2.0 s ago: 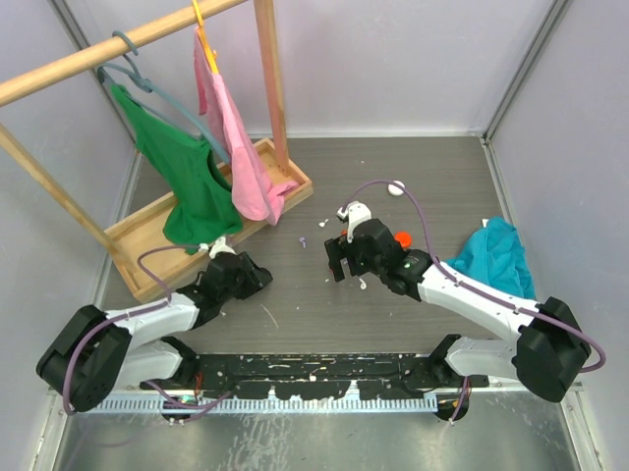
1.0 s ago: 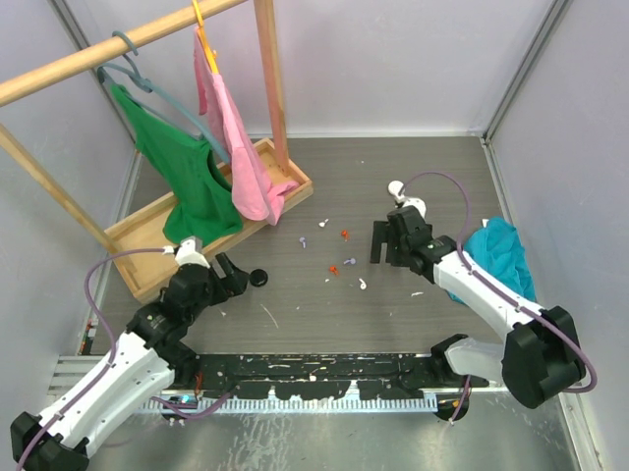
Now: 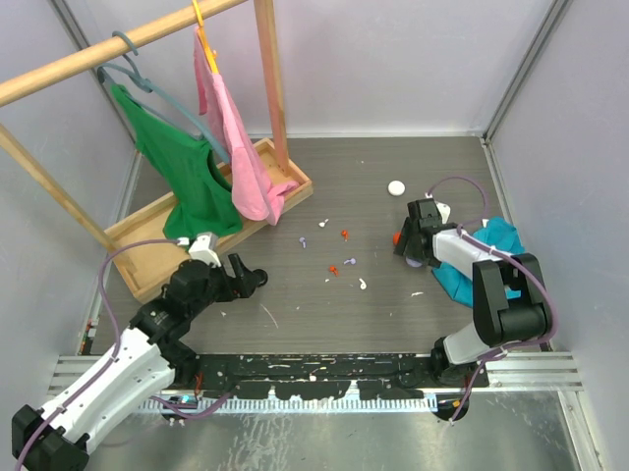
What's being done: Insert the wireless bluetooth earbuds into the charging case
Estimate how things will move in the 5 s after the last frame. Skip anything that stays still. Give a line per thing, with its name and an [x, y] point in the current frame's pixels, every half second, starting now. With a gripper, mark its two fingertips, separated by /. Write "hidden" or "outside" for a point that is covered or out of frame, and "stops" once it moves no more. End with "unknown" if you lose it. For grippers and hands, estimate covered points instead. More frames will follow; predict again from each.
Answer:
purple round charging case: [414, 259] [411, 258] [402, 254] hidden hidden hidden hidden hidden [313, 244] [307, 244] [305, 250]
robot's left gripper: [233, 279]/[258, 276] [246, 277]/[268, 275] [266, 270]/[283, 269] [286, 262]/[298, 263] [305, 255]/[318, 259] [319, 250]/[331, 255] [322, 240]/[332, 245] [324, 240]/[328, 242] [312, 247]/[316, 250] [302, 241]/[305, 245] [303, 251]/[304, 256]
robot's right gripper: [403, 254]/[427, 262] [404, 254]/[422, 260] [376, 245]/[394, 249] [342, 236]/[359, 240] [330, 236]/[346, 240] [323, 233]/[338, 237] [320, 233]/[334, 238] [319, 234]/[333, 239] [315, 233]/[337, 230] [319, 248]/[330, 232] [314, 264]/[316, 245]

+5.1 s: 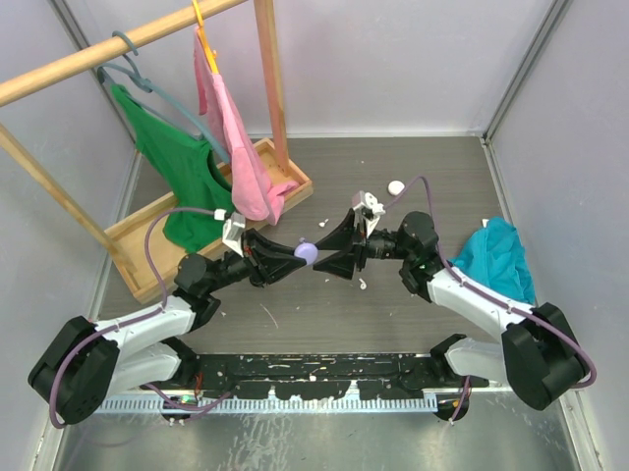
purple round charging case: [306, 253] [306, 256] [302, 264] [299, 272] [298, 273] [297, 273] [296, 277] [298, 286] [298, 290] [297, 286] [296, 286]
robot's left gripper: [303, 253]/[305, 258] [304, 256]/[305, 262] [298, 259]/[301, 276] [301, 271]/[303, 288] [302, 274]/[303, 286] [301, 273]/[303, 282] [300, 276]/[301, 284] [299, 280]/[301, 289] [299, 288]/[300, 297] [298, 284]/[300, 292] [299, 283]/[301, 291]
robot's right gripper: [313, 265]/[314, 247] [311, 261]/[311, 255] [308, 265]/[308, 259] [306, 275]/[306, 268] [306, 279]/[306, 272] [305, 275]/[305, 268] [304, 281]/[304, 266] [303, 282]/[304, 265] [304, 272]/[308, 254] [303, 291]/[306, 268] [300, 287]/[303, 265]

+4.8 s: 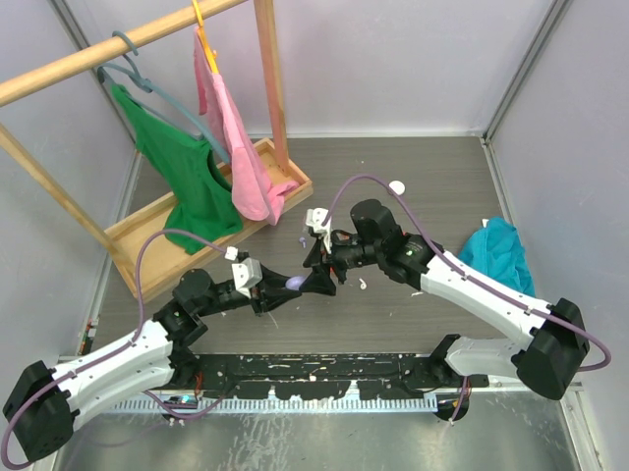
purple round charging case: [296, 285] [295, 288] [292, 287] [286, 279] [280, 274] stops
robot's left gripper: [299, 283]/[301, 291] [297, 285]/[299, 293] [297, 292]/[299, 300] [286, 282]/[290, 288] [280, 277]/[284, 283] stops
robot's right gripper: [300, 288]/[303, 266] [301, 287]/[305, 265] [301, 280]/[306, 257] [317, 255]/[334, 238] [339, 252]/[361, 244] [341, 258]/[364, 252] [348, 262]/[371, 256] [350, 254]/[368, 252] [348, 258]/[359, 257] [350, 260]/[357, 259] [348, 255]/[354, 255]

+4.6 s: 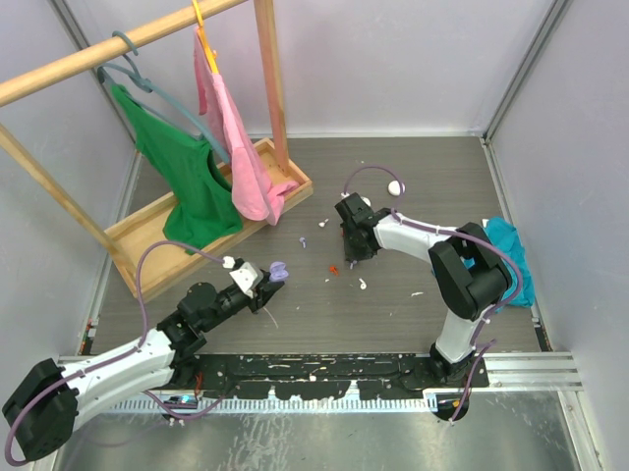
purple round charging case: [278, 272] [280, 269] [281, 267] [282, 266] [282, 264] [281, 263] [281, 264] [281, 262] [275, 261] [263, 261] [258, 263]
robot's left gripper: [278, 274]/[283, 280] [279, 274]/[283, 280] [283, 270]/[287, 276] [284, 268]/[289, 274] [284, 266]/[288, 273] [284, 265]/[288, 272] [285, 266]/[289, 273] [284, 265]/[289, 271] [276, 263]/[281, 269] [264, 264]/[270, 269] [259, 266]/[265, 271]
robot's right gripper: [351, 260]/[357, 259] [344, 252]/[350, 251] [316, 237]/[322, 234] [297, 248]/[303, 244] [287, 257]/[293, 252] [283, 256]/[288, 251] [282, 261]/[287, 257] [280, 266]/[295, 253] [294, 244]/[312, 231] [304, 247]/[319, 239] [294, 240]/[304, 235]

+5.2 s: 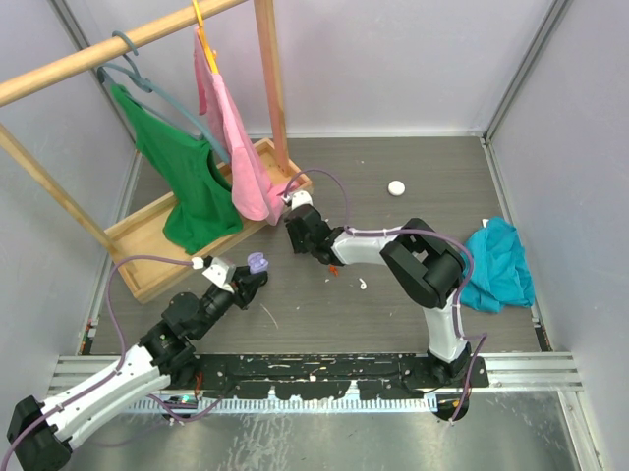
purple round charging case: [258, 263] [259, 264] [261, 263] [262, 263] [262, 263] [266, 265] [276, 269] [285, 268] stops
robot's left gripper: [259, 266]/[265, 271] [260, 268]/[266, 272] [263, 268]/[269, 272] [263, 267]/[269, 271] [263, 266]/[269, 271] [267, 269]/[273, 274] [276, 271]/[281, 277] [289, 270]/[293, 277] stops
robot's right gripper: [296, 240]/[304, 236] [303, 245]/[308, 243] [321, 272]/[326, 269] [326, 293]/[333, 289] [331, 296]/[339, 291] [331, 293]/[337, 290] [319, 261]/[325, 258] [305, 253]/[311, 249] [287, 260]/[292, 255] [281, 266]/[285, 261] [277, 271]/[288, 259]

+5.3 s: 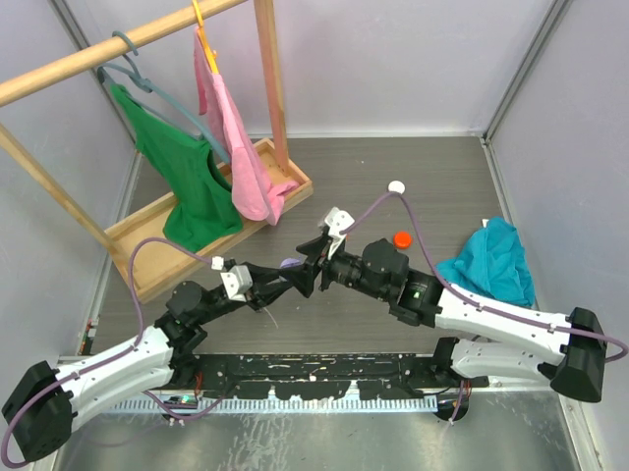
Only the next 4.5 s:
purple round charging case: [291, 267] [296, 281] [300, 283] [302, 285] [297, 283] [291, 281] [283, 283] [276, 285] stops
robot's left gripper: [292, 271]/[296, 279] [299, 283]/[301, 292] [302, 285]/[304, 293] [300, 282]/[303, 290] [289, 273]/[295, 277] [289, 287]/[295, 287] [274, 289]/[283, 286] [259, 294]/[276, 288] [243, 288]/[266, 279] [241, 282]/[266, 278]
robot's right gripper: [280, 269]/[297, 247] [289, 286]/[298, 257] [293, 302]/[297, 275] [298, 304]/[301, 276] [305, 272]/[324, 250] [322, 265]/[347, 251] [331, 258]/[358, 246] [343, 249]/[374, 240] [375, 245]/[406, 243] [387, 235]/[415, 237]

